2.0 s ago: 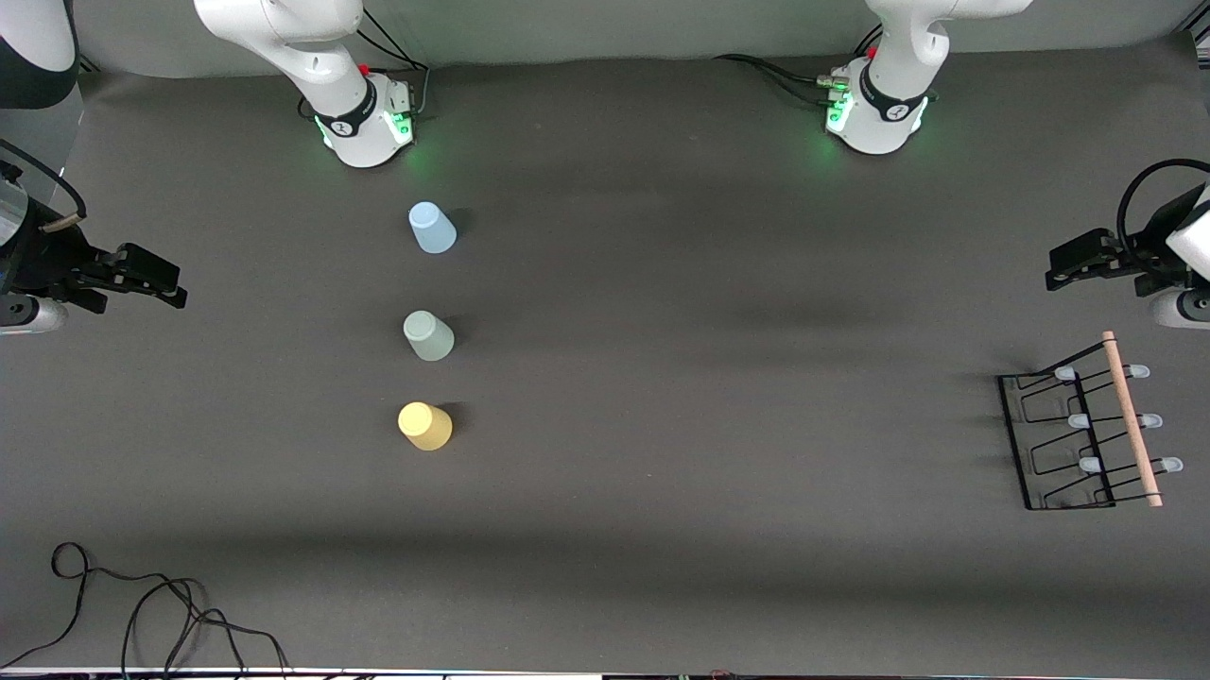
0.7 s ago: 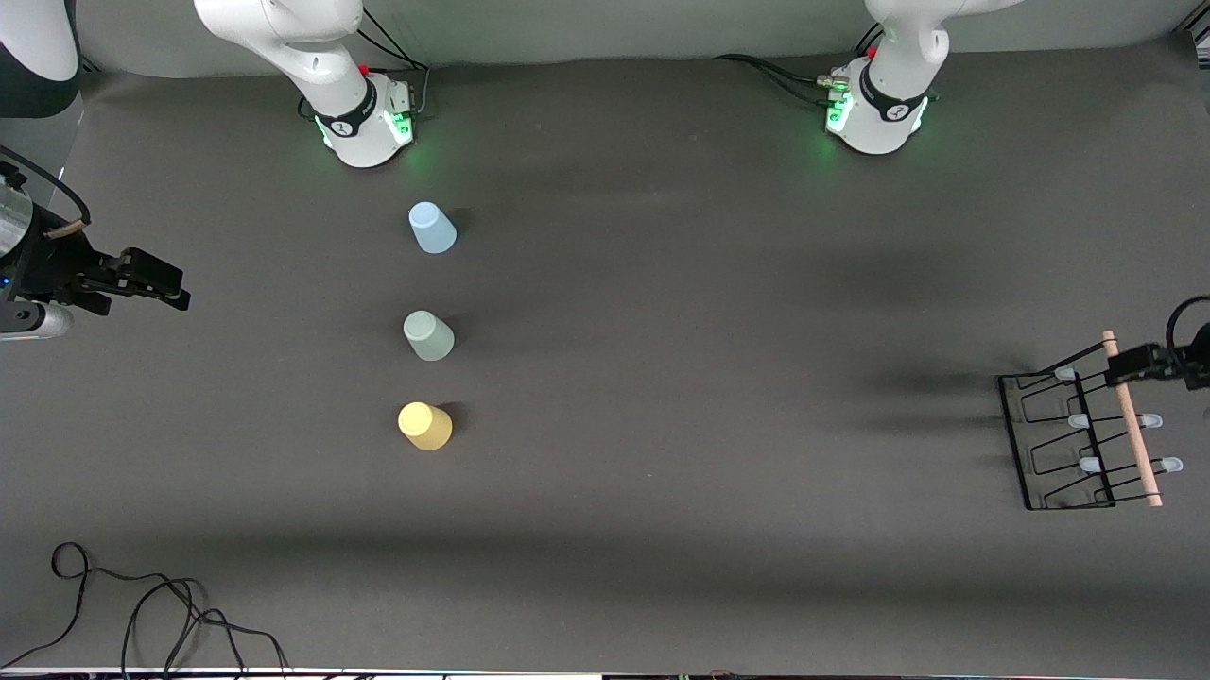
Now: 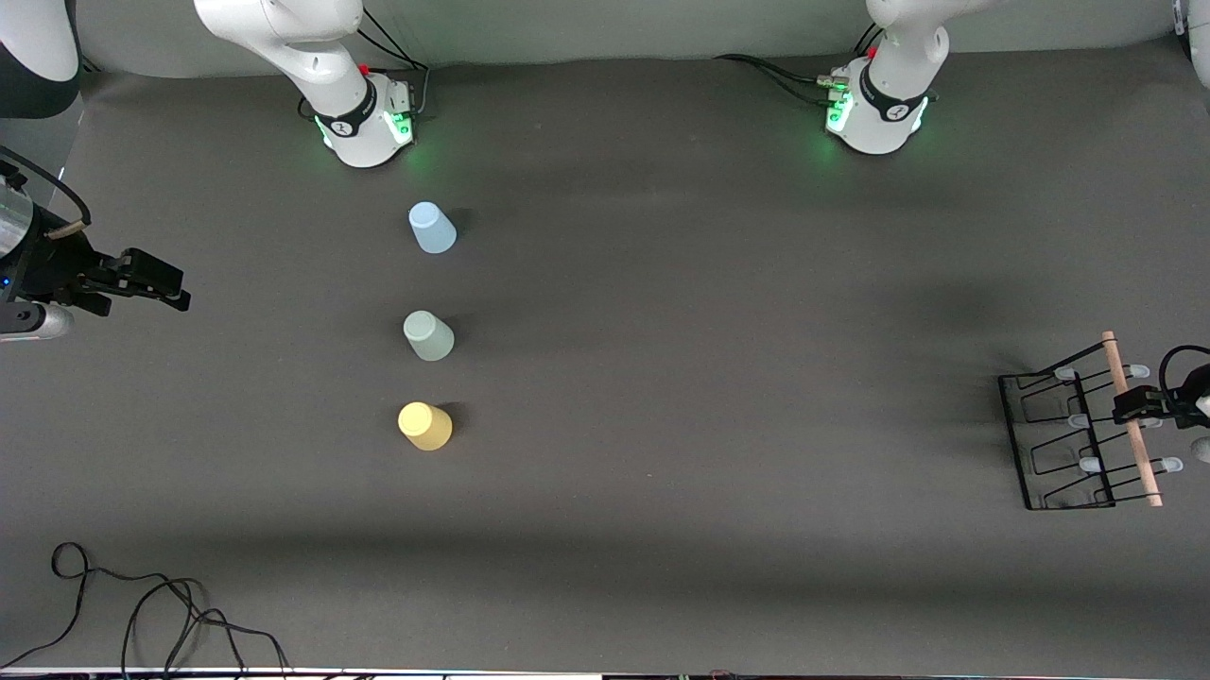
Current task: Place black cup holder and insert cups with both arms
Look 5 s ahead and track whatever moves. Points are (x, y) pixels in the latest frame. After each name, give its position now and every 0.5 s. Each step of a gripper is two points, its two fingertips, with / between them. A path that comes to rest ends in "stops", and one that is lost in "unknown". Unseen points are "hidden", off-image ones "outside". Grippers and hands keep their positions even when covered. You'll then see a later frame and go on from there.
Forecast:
black wire cup holder with wooden handle: (1085, 431) (1085, 431) (1083, 430) (1067, 424) (964, 416) (823, 385) (714, 369) (656, 352) (613, 334) stops
robot's left gripper: (1118, 417)/(1177, 421) (1108, 420)/(1152, 423) (1118, 421)/(1129, 422) (1108, 409)/(1121, 411) (980, 401)/(992, 402) (823, 370)/(834, 370) (712, 347)/(723, 346) (647, 330)/(657, 329) (600, 309)/(610, 308) (585, 309)/(602, 308) (572, 322)/(630, 317)

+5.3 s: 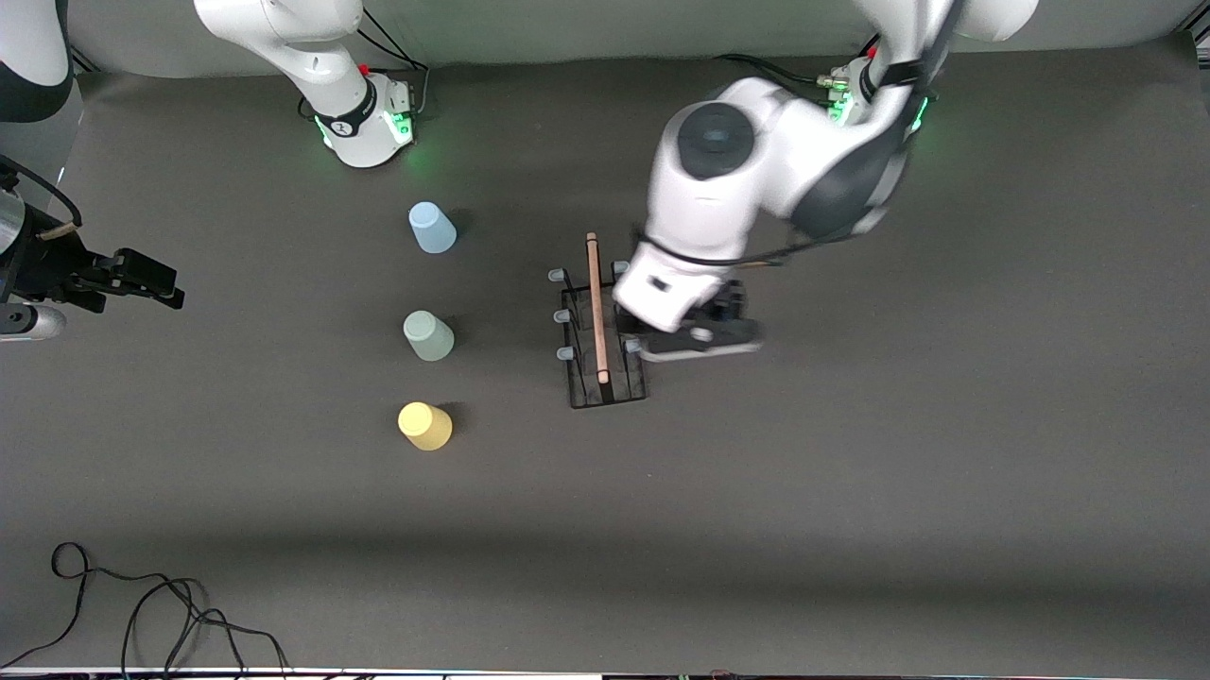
pale green cup: (429, 334) (429, 334) (429, 334) (429, 334) (429, 334) (430, 333) (432, 330) (440, 296) (500, 270) (542, 272) (556, 284)
robot's left gripper: (641, 340)/(706, 332) (829, 347)/(904, 341) (971, 314)/(1050, 317) (1008, 315)/(1090, 317) (1008, 315)/(1090, 317) (1011, 314)/(1093, 316) (1013, 304)/(1096, 306) (1012, 300)/(1094, 302) (1018, 301)/(1100, 302) stops
robot's right gripper: (106, 304)/(179, 301) (151, 295)/(219, 293) (291, 305)/(351, 305) (341, 324)/(391, 325) (388, 341)/(434, 344) (406, 341)/(448, 344) (410, 334)/(444, 336) (395, 300)/(432, 304) (491, 262)/(528, 271) (525, 269)/(561, 279) (535, 270)/(577, 284)

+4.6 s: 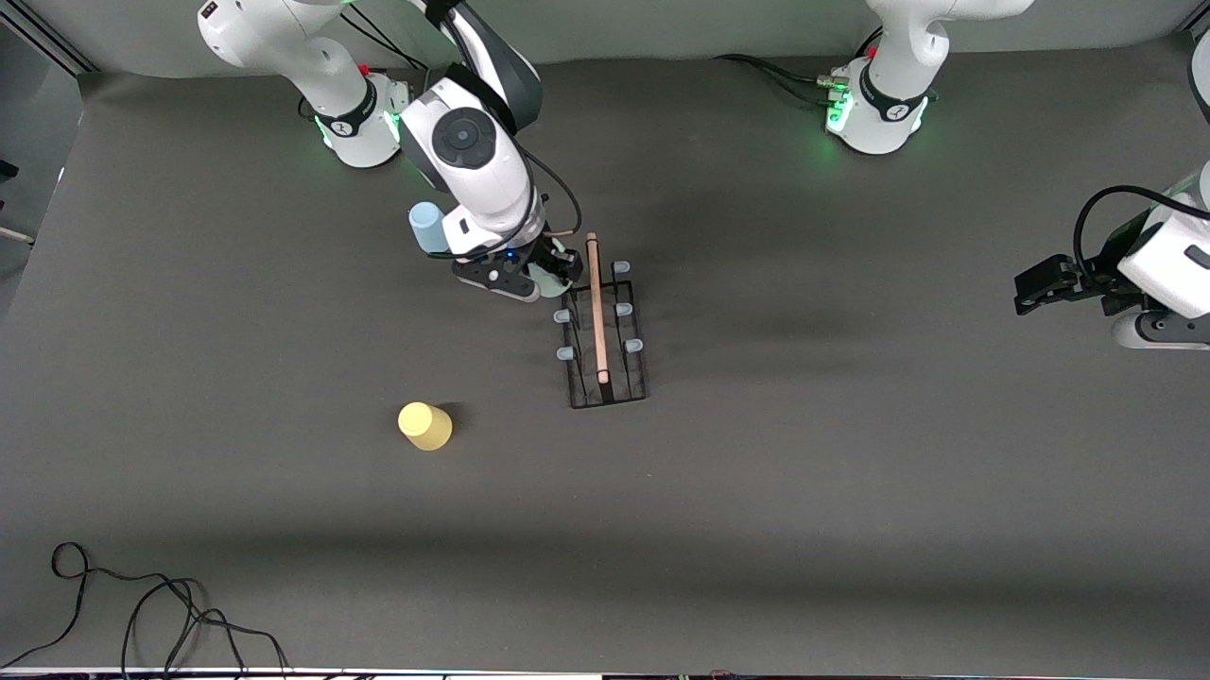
yellow cup: (425, 425) (425, 425) (425, 425) (425, 425) (425, 425) (426, 425) (427, 426) (429, 418) (461, 395) (542, 370) (566, 363)
robot's right gripper: (531, 270)/(566, 281) (533, 270)/(580, 285) (488, 298)/(540, 312) (371, 378)/(426, 386) (384, 413)/(436, 420) (387, 426)/(437, 432) (396, 425)/(442, 433) (403, 422)/(438, 427) (431, 395)/(469, 404) (517, 364)/(555, 377) (548, 358)/(584, 371)

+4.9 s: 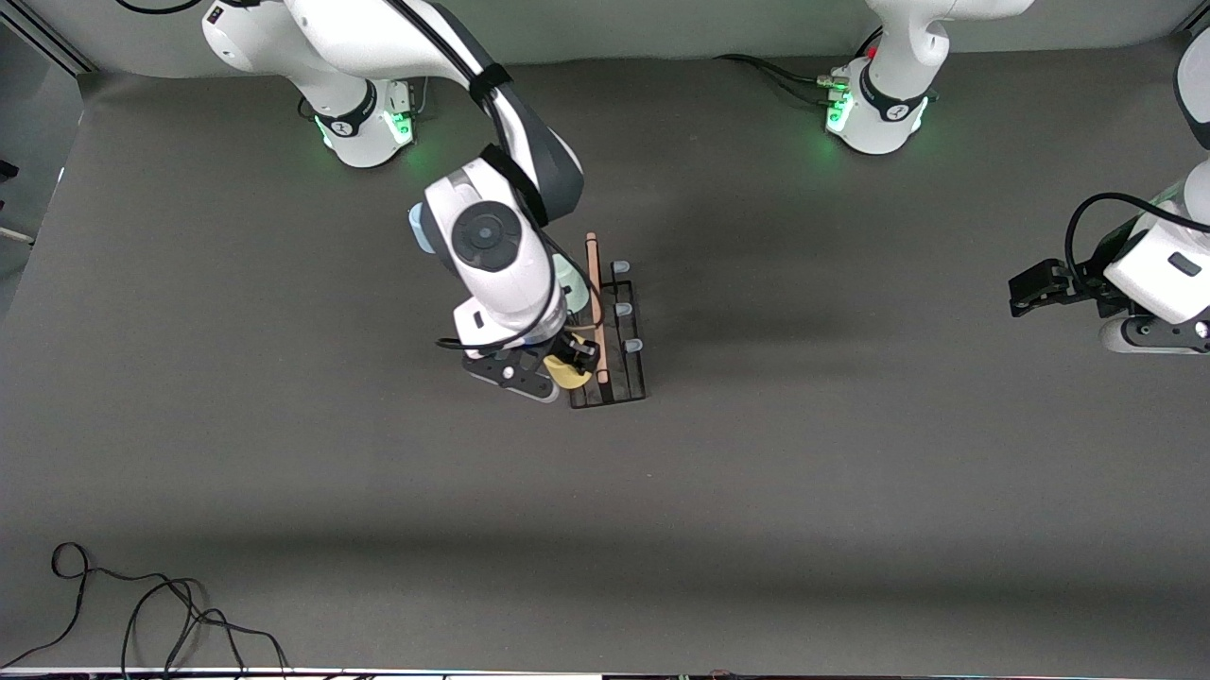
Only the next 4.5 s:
robot's right gripper: (544, 356)/(581, 369) (540, 360)/(590, 378) (471, 362)/(527, 381) (320, 312)/(382, 331) (193, 279)/(260, 294) (182, 284)/(253, 293) (179, 285)/(248, 291) (149, 275)/(217, 278) (134, 279)/(205, 274) unknown

